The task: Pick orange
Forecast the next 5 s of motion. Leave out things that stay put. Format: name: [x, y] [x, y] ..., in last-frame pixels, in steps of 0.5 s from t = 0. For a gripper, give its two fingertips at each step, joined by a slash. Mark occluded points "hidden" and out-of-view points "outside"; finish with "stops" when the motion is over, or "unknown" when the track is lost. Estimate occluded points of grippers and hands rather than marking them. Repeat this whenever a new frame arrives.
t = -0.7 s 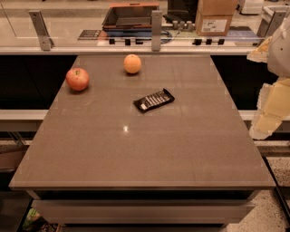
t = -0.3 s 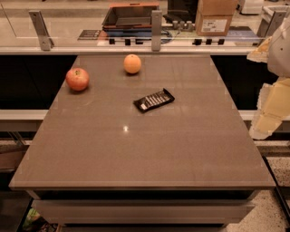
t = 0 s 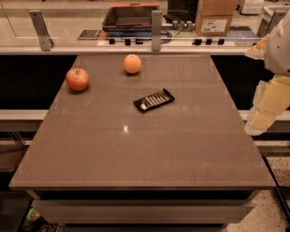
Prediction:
robot gripper: [252, 132]/[251, 118] [225, 122]/[226, 110] [205, 109]/[207, 99] [189, 95]/[191, 86] [172, 80]/[175, 72] [163, 77]/[168, 69] [155, 74]/[160, 66] [146, 71]/[151, 64] [136, 68]/[141, 61] [129, 69]/[134, 61] [124, 71]/[130, 62]

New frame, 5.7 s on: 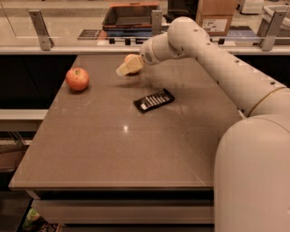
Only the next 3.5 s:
orange: [132, 64] [131, 64] [129, 65] [128, 65] [127, 65] [127, 62] [128, 55] [128, 48]
robot gripper: [119, 73]/[125, 63] [119, 71]/[125, 62] [120, 70]/[125, 61] [120, 68]/[124, 60] [119, 68]/[124, 61] [119, 66]/[124, 58] [120, 59]/[124, 51] [121, 51]/[125, 44]

